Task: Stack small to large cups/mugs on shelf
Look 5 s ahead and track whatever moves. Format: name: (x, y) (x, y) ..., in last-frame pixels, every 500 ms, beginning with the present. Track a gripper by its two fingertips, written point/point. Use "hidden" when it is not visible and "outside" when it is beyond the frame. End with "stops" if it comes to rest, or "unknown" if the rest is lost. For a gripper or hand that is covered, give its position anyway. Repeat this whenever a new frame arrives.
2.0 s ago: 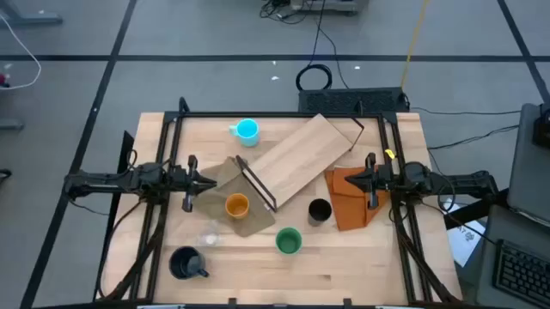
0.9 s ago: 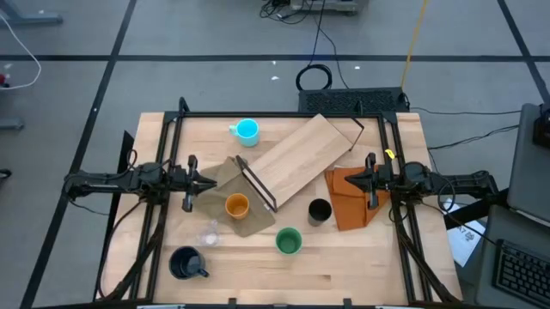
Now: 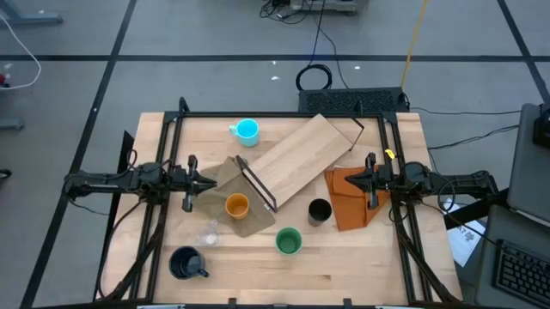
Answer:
robot's right gripper: (343, 181)/(343, 181) (343, 181)/(343, 181) (343, 181)/(343, 181) (343, 181)/(343, 181) (343, 181)/(343, 181) (343, 181)/(343, 181) (344, 180)/(344, 180) (344, 179)/(344, 179) (344, 178)/(344, 178) (344, 181)/(344, 175) (344, 183)/(344, 167)

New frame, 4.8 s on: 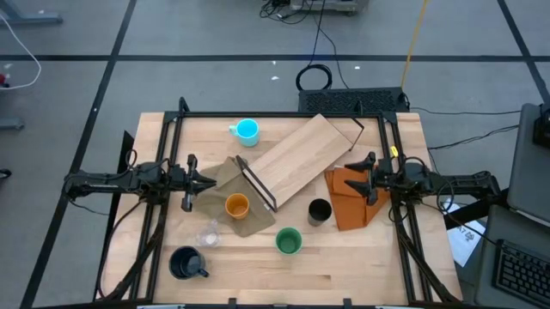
robot's right gripper: (343, 183)/(343, 169) (346, 179)/(346, 164) (335, 183)/(337, 167) (328, 190)/(329, 173) (326, 208)/(325, 191) (323, 212)/(323, 195) (321, 211)/(321, 194) (321, 211)/(320, 194) (318, 211)/(317, 195) stops

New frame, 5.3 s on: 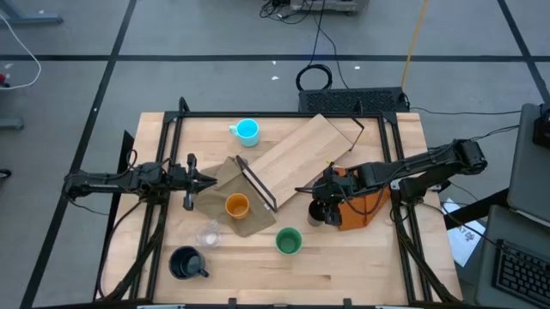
black tumbler cup: (320, 212) (320, 215) (318, 205) (315, 192) (311, 182) (310, 158) (309, 155) (307, 157) (305, 159) (307, 168) (314, 159)
robot's right gripper: (316, 211)/(316, 197) (316, 205)/(316, 205) (314, 200)/(314, 199) (317, 182)/(317, 182) (316, 168)/(316, 168) (318, 149)/(318, 149) (327, 134)/(327, 134) (328, 134)/(328, 134) (321, 145)/(321, 145) (321, 161)/(321, 161) (324, 147)/(324, 147)

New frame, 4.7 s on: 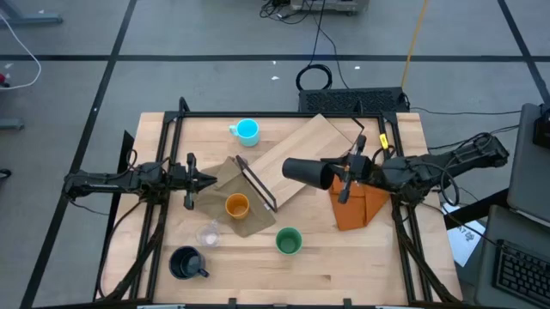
black tumbler cup: (308, 173) (317, 150) (319, 135) (317, 125) stops
robot's right gripper: (321, 159)/(321, 159) (327, 139)/(327, 139) (328, 124)/(328, 124) (324, 111)/(324, 111) (325, 111)/(325, 111) (323, 107)/(323, 107) stops

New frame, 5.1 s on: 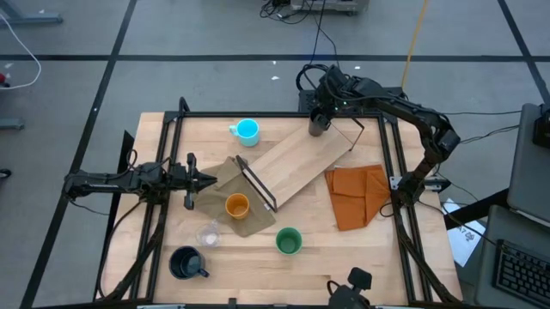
robot's right gripper: (320, 110)/(320, 110) (321, 112)/(321, 112) (320, 113)/(321, 111) (319, 113)/(321, 111) (318, 114)/(319, 111) (317, 111)/(319, 108) (318, 100)/(320, 97) (318, 107)/(319, 103) (314, 132)/(315, 128) (319, 153)/(319, 148) (367, 156)/(366, 151)

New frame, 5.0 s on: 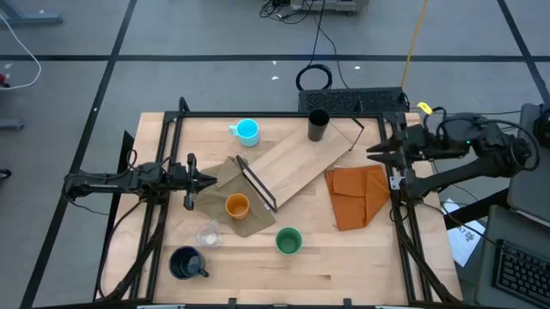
robot's right gripper: (367, 156)/(366, 151) (374, 161)/(374, 157) (347, 180)/(347, 176) (328, 210)/(327, 206) (316, 220)/(315, 216) (306, 223)/(305, 219) (304, 221)/(304, 220) (295, 221)/(295, 221) (296, 220)/(296, 220) (302, 222)/(300, 215) (302, 233)/(299, 223)

